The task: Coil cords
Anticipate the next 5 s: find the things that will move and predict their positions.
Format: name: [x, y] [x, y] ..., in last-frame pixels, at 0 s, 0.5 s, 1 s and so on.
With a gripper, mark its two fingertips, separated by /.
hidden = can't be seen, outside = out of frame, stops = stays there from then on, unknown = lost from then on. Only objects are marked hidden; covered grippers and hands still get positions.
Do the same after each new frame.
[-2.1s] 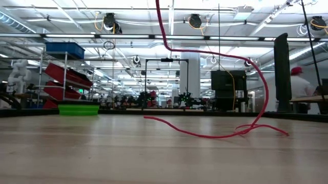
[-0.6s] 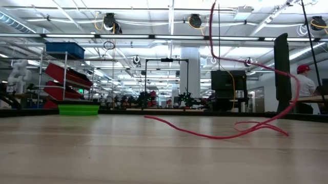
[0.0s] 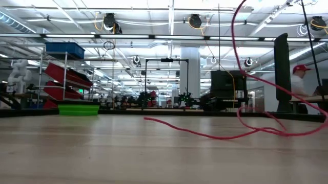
red cord: [261, 100] [257, 100] [258, 105] [259, 110] [257, 107] [256, 105] [261, 105] [270, 101] [278, 93] [287, 84] [277, 82]
right gripper: outside outside outside outside outside [209, 26]/[228, 46] [216, 27]/[229, 45] [225, 35]/[231, 41] outside outside outside

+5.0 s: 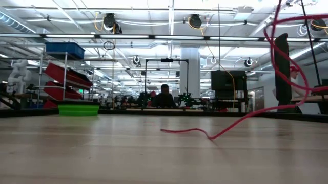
red cord: [277, 82] [287, 84] [277, 87] [233, 100] [190, 112] [146, 125] [143, 121] [141, 118] [137, 124] [136, 124] [138, 121]

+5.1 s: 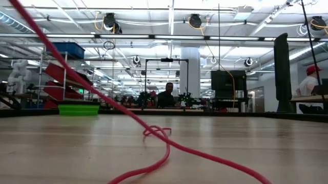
red cord: [138, 120] [154, 120] [169, 120] [172, 120] [172, 120] [174, 119] [180, 116] [186, 113] [216, 107] [225, 98] [219, 95]

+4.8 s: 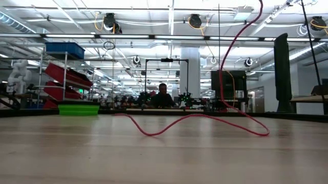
red cord: [220, 95] [217, 96] [212, 98] [211, 100] [215, 100] [214, 100] [215, 97] [197, 96] [179, 95] [166, 98] [177, 116]

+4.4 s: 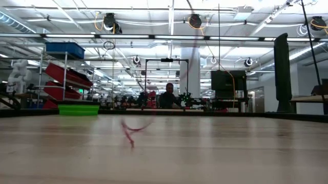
red cord: [164, 95] [175, 112] [186, 130] [191, 141] [188, 141] [184, 141] stops

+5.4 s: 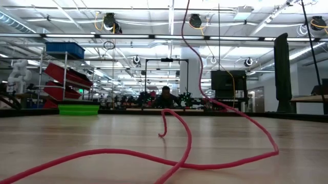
red cord: [184, 139] [187, 138] [189, 137] [190, 137] [190, 137] [190, 137] [190, 137] [179, 132] [154, 117] [178, 114] [203, 111]

